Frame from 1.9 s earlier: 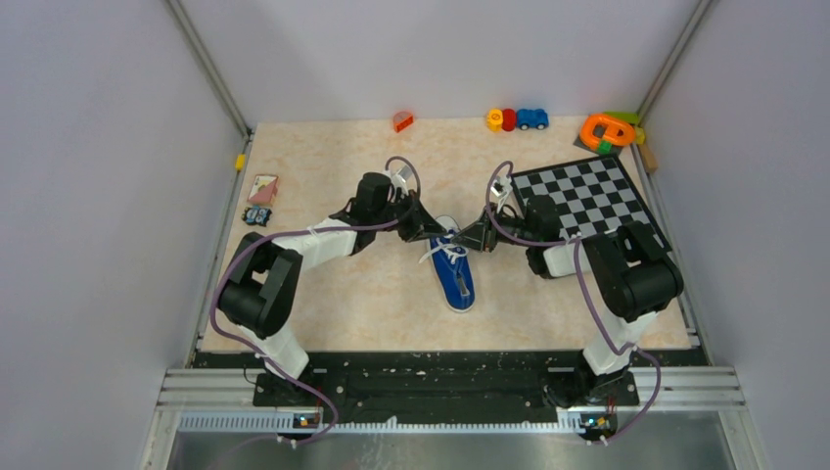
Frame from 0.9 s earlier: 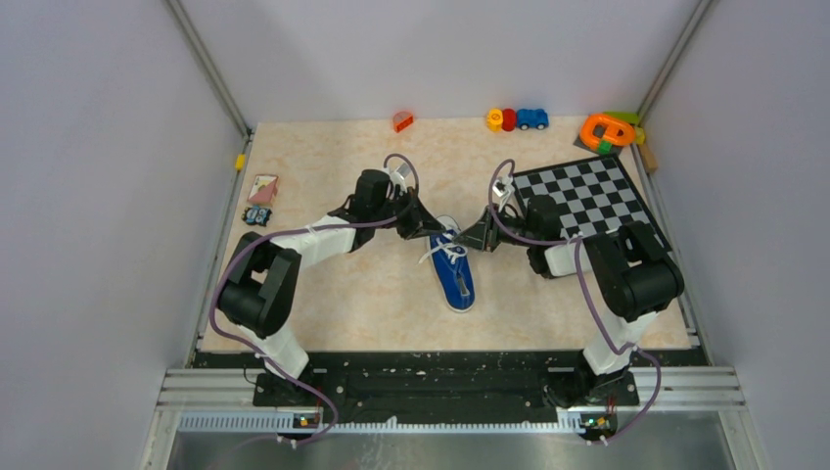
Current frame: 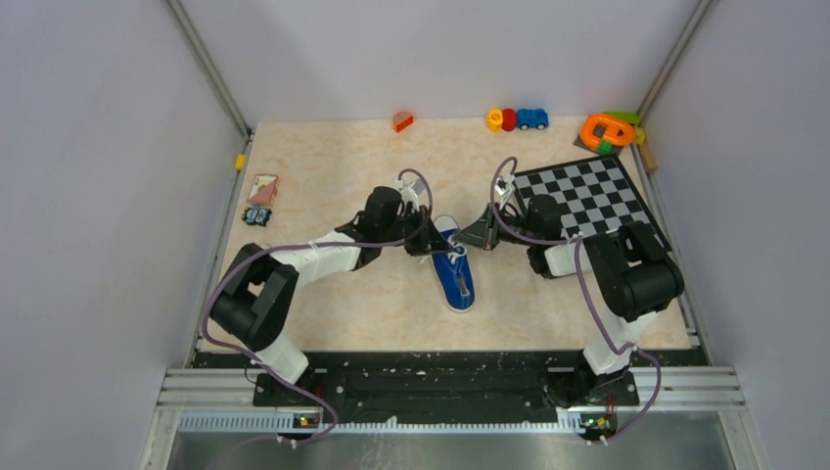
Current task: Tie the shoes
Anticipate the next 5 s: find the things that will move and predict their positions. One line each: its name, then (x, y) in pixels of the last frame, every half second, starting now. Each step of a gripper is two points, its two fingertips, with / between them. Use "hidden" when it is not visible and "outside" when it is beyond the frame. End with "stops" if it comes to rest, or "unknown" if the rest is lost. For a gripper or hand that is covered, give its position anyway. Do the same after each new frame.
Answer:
robot's right gripper: (453, 236)/(453, 236) (453, 235)/(453, 235) (454, 237)/(454, 237) (450, 235)/(450, 235) (446, 229)/(452, 228) (459, 224)/(469, 223) (476, 239)/(476, 239) (466, 246)/(466, 246) (458, 244)/(458, 244) stops

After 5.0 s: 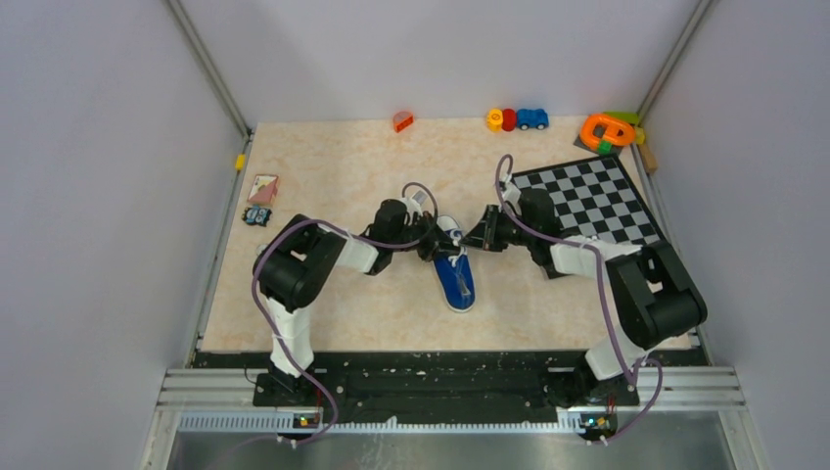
robot's left gripper: (464, 248)/(464, 248) (463, 248)/(463, 248) (463, 248)/(463, 248) (463, 250)/(463, 250) (463, 250)/(463, 250) (463, 250)/(463, 250) (462, 251)/(463, 251) (457, 251)/(457, 251) (445, 251)/(451, 247) (450, 252)/(460, 245) (458, 248)/(464, 243)

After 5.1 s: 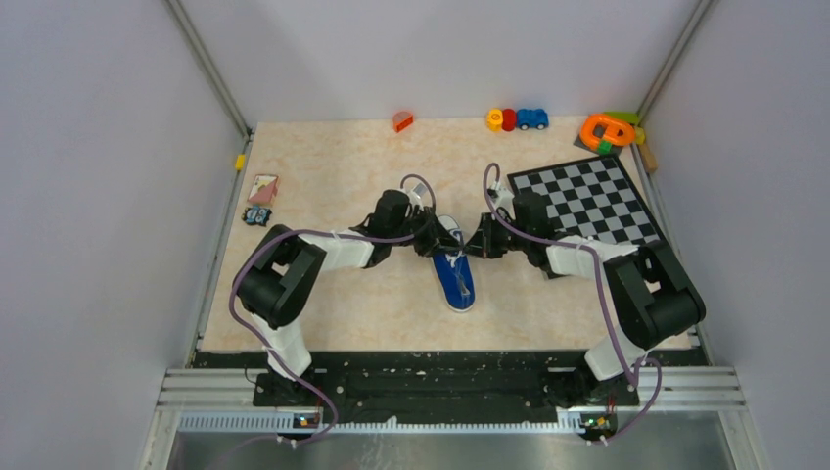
robot's left gripper: (460, 247)/(462, 245) (457, 252)/(457, 252) (452, 262)/(452, 262) (451, 263)/(451, 263) (453, 257)/(454, 256) (452, 256)/(452, 256) (440, 267)/(440, 267) (434, 271)/(434, 271) (432, 271)/(432, 271) (429, 271)/(429, 271) (423, 268)/(423, 268)
robot's right gripper: (461, 251)/(461, 251) (466, 249)/(466, 249) (470, 253)/(470, 253) (470, 255)/(470, 255) (470, 255)/(470, 255) (470, 255)/(470, 255) (477, 258)/(477, 258) (484, 258)/(484, 258) (488, 259)/(488, 259) (495, 265)/(495, 265) (498, 263)/(498, 263)

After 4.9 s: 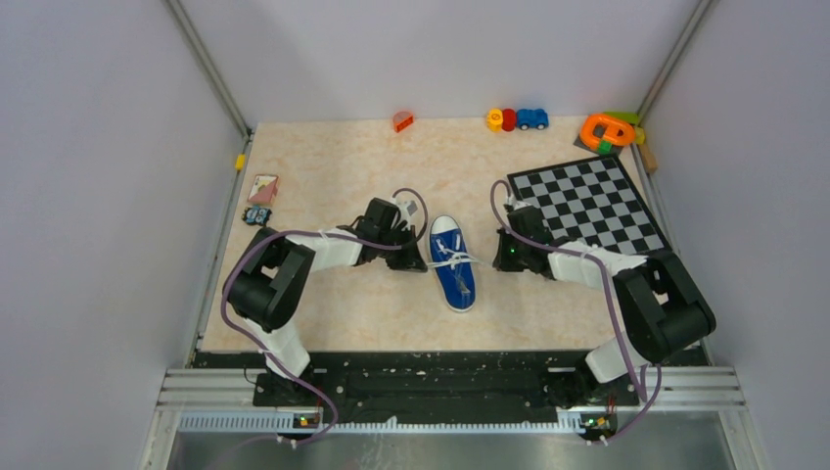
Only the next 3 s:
robot's left gripper: (424, 268)/(424, 268) (416, 263)/(416, 263) (398, 258)/(414, 258) (335, 228)/(366, 227) (280, 232)/(315, 224) (281, 227)/(313, 221) (282, 225)/(316, 219)
robot's right gripper: (497, 264)/(497, 264) (512, 258)/(512, 258) (511, 240)/(520, 240) (518, 216)/(548, 215) (550, 227)/(582, 228) (558, 229)/(587, 230) (554, 225)/(590, 227)

